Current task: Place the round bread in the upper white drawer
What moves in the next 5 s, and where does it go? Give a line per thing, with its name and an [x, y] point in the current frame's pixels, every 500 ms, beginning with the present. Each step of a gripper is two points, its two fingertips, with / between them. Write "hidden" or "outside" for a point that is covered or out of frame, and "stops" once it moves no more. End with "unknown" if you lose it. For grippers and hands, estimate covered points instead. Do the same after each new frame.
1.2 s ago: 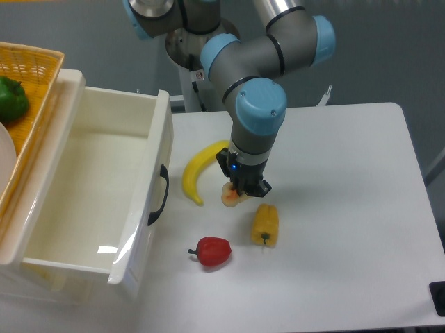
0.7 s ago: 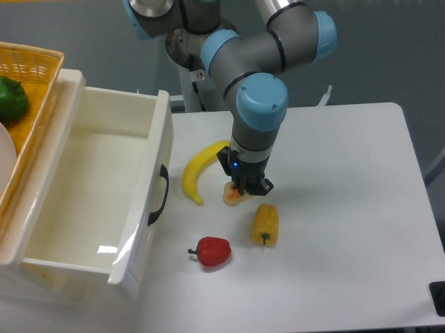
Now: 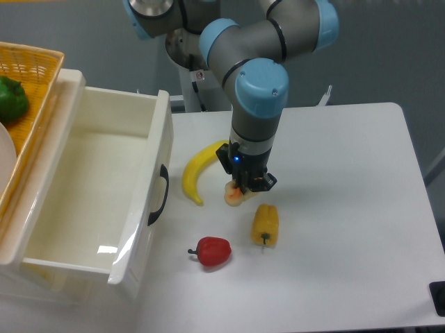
round bread: [238, 193] [234, 190] [220, 179] [197, 167] [171, 160] [149, 157] [137, 164] [125, 171] [119, 190] [104, 209] [92, 209]
gripper: [241, 188]/[241, 188] [236, 187]/[236, 187] [221, 175]/[221, 175] [198, 164]/[198, 164] [179, 157]/[179, 157] [146, 155]/[144, 154] [124, 163]/[110, 155] [125, 164]/[99, 149] [125, 162]/[98, 147] [120, 161]/[91, 145] [157, 166]/[112, 143]

